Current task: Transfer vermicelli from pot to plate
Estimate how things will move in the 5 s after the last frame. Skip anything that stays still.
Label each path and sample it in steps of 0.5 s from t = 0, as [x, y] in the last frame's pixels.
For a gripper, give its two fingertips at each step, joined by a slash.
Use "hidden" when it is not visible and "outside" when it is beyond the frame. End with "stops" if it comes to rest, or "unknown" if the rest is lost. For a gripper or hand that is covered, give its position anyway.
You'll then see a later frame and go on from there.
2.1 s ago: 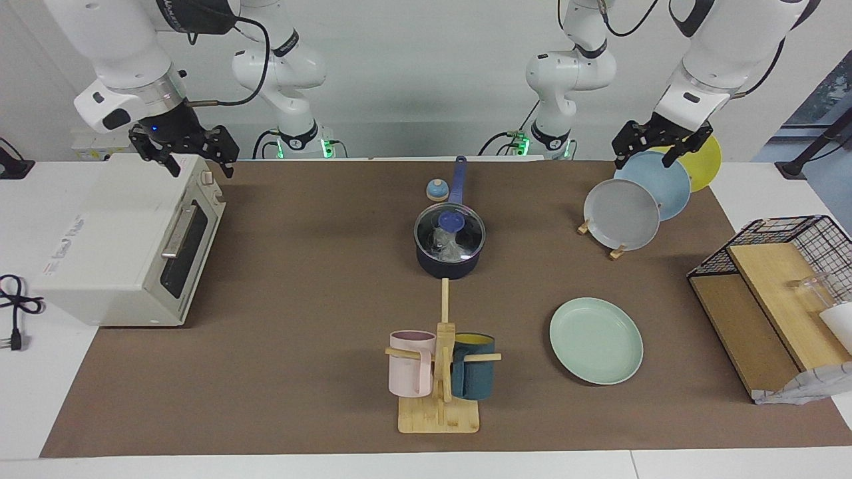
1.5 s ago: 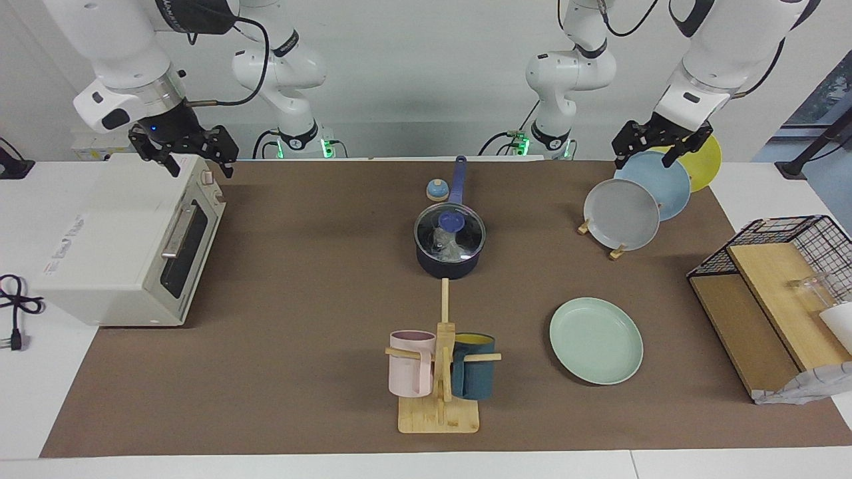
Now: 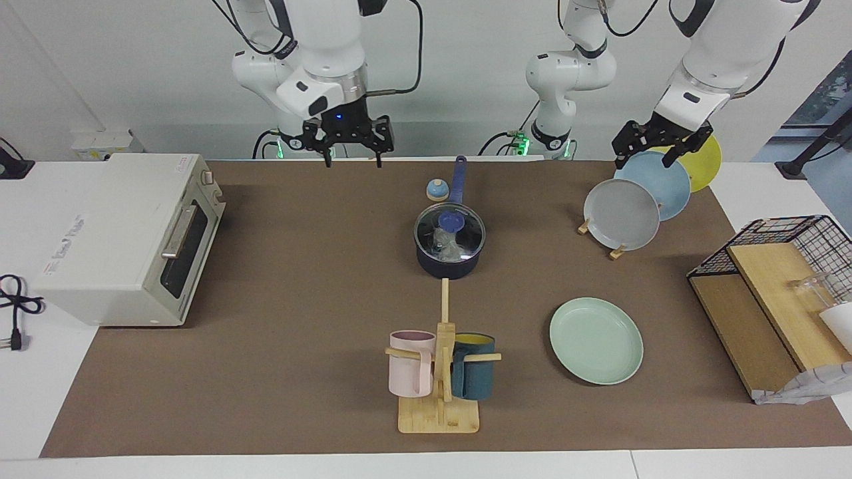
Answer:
glass lid with blue knob: [450, 233] [450, 233] [450, 233] [450, 233] [450, 233] [450, 233] [443, 233] [397, 251] [326, 279] [273, 297] [268, 295]
robot's left gripper: [622, 166]/[665, 163] [622, 166]/[665, 163] [622, 166]/[665, 163] [622, 166]/[665, 163] [622, 166]/[665, 163] [622, 166]/[665, 163] [622, 166]/[665, 163] [612, 166]/[656, 165] [517, 184]/[558, 183] [448, 223]/[483, 219] [438, 237]/[472, 233]
robot's right gripper: [363, 171]/[408, 171] [423, 203]/[464, 203] [426, 211]/[465, 211] [431, 218]/[467, 217] [433, 224]/[467, 222] [438, 227]/[464, 225] [437, 225]/[463, 224] [374, 246]/[402, 243] [280, 282]/[310, 274] [254, 293]/[282, 286] [255, 292]/[282, 286]

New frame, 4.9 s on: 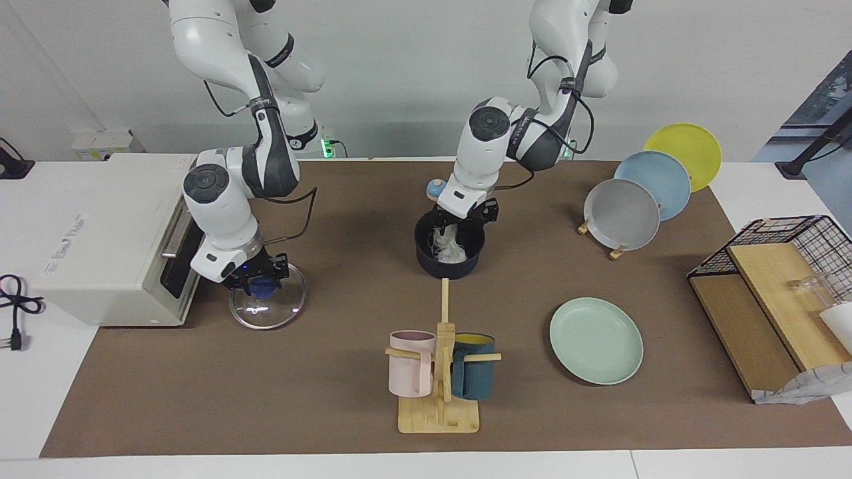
white vermicelli bundle: [449, 245] [449, 245] [449, 245] [449, 247] [467, 238] [559, 259] [596, 308] [594, 334] stops
robot's left gripper: [440, 236]/[475, 232] [429, 240]/[462, 236] [434, 242]/[454, 239] [444, 238]/[449, 237] [478, 210]/[483, 209] [566, 234]/[571, 234] [597, 292]/[602, 292] [593, 318]/[598, 319] [584, 319]/[604, 321] [612, 267]/[652, 265] [628, 187]/[671, 184]
robot's right gripper: [253, 292]/[280, 286] [249, 293]/[287, 285] [216, 252]/[261, 244] [198, 196]/[247, 191] [196, 187]/[244, 183] [184, 182]/[232, 181] [186, 181]/[234, 180] [185, 181]/[233, 180] [180, 180]/[228, 179] [183, 181]/[230, 180] [186, 185]/[233, 184]

